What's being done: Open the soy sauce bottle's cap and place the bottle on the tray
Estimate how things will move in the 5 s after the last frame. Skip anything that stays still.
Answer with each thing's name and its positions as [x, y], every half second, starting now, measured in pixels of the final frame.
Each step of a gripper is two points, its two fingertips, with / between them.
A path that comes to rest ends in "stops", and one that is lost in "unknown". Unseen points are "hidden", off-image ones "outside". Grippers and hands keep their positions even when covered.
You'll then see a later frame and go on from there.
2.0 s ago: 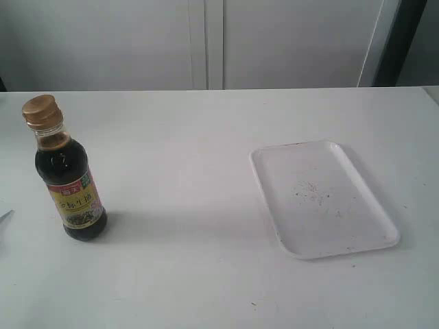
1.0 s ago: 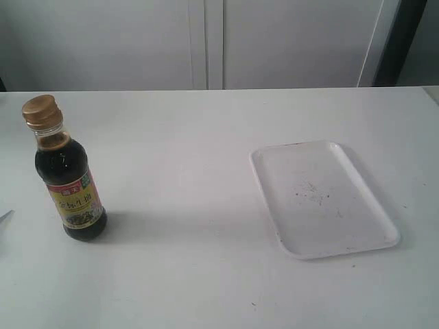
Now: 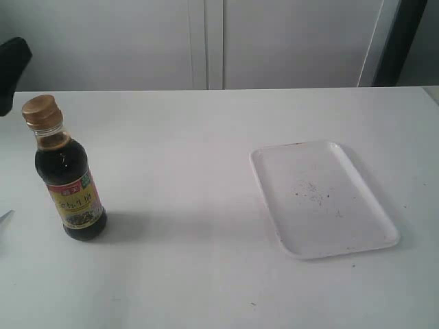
soy sauce bottle with flip cap: [67, 174] [67, 174] [67, 174] [70, 172] [72, 171] [76, 169] [81, 170] [68, 165] stops
robot's left gripper: outside/[27, 38] [14, 64]/[75, 74] [46, 98]/[99, 109] [59, 118]/[109, 133] [63, 144]/[112, 160] [83, 170]/[113, 187] [86, 169]/[116, 189] [71, 167]/[104, 181] stops

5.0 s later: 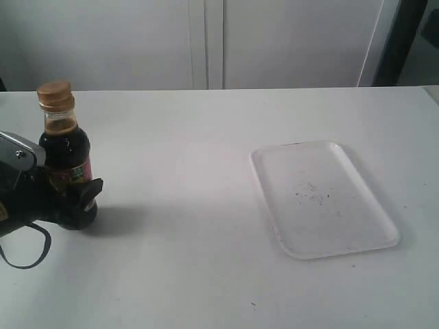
robot's left gripper: [71, 166]/[104, 179] [71, 172]/[103, 186] stops
robot's right gripper: outside [339, 62]/[339, 62] [211, 110]/[211, 110] [178, 122]/[178, 122] [140, 116]/[140, 116] [98, 112]/[98, 112] [82, 101]/[82, 101] [73, 92]/[73, 92] [41, 57]/[41, 57] [77, 64]/[77, 64] [108, 139]/[108, 139]

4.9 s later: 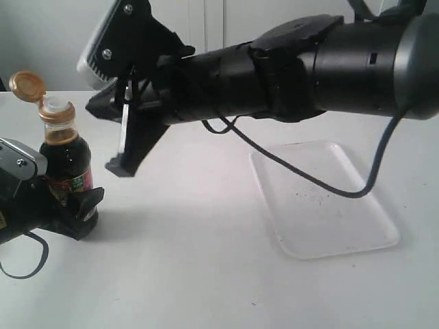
soy sauce bottle with flip cap: [67, 169] [67, 169] [62, 160] [56, 151] [74, 116] [172, 82] [256, 106] [279, 120] [302, 134] [306, 137] [306, 137]
robot's left gripper: [73, 173]/[105, 188] [73, 173]/[105, 188] [73, 173]/[105, 187] [68, 171]/[101, 183] [83, 127]/[119, 136] [180, 90]/[215, 105] [263, 114]/[297, 128] [298, 140]/[331, 158] [303, 143]/[335, 161] [302, 133]/[345, 158] [301, 128]/[348, 158]
robot's right gripper: [92, 110]/[92, 110] [231, 173]/[231, 173] [335, 120]/[335, 120] [391, 112]/[391, 112] [389, 104]/[389, 104] [389, 101]/[389, 101] [428, 96]/[428, 96] [417, 108]/[417, 108] stops

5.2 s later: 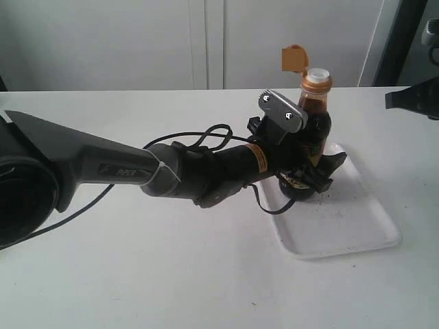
robot's left gripper: [301, 125]/[349, 154] [304, 88]/[356, 117] [297, 54]/[355, 81] [299, 27]/[358, 51] [306, 11]/[309, 13] [221, 19]/[224, 20] [115, 30]/[117, 30] [26, 68]/[29, 68] outside outside outside
robot's right gripper: [417, 106]/[418, 106] [417, 106]/[418, 106] [417, 106]/[417, 106] [417, 106]/[417, 106] [417, 105]/[417, 105] [417, 106]/[417, 106] [420, 100]/[420, 100] [400, 84]/[400, 84] [408, 115]/[408, 115] outside outside

